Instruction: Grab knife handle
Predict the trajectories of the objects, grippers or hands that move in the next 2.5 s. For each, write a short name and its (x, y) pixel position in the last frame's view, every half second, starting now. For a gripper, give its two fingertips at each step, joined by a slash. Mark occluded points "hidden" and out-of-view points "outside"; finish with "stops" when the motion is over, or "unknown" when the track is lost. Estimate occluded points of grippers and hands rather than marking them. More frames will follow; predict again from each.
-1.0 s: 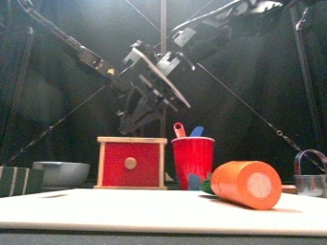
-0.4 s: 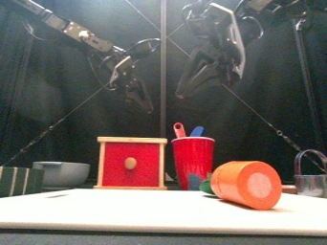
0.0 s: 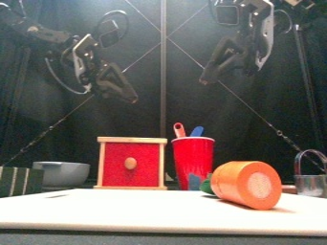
left gripper: (136, 100)/(134, 102) (115, 88)/(112, 91) (114, 80)/(111, 83) (116, 80)/(113, 83) (118, 81)/(115, 84) (119, 82)/(116, 85)
right gripper: (200, 81)/(204, 83) (217, 81)/(221, 83) (221, 87)/(225, 89) (221, 89)/(225, 91) (215, 94)/(219, 96) (213, 85)/(218, 86)

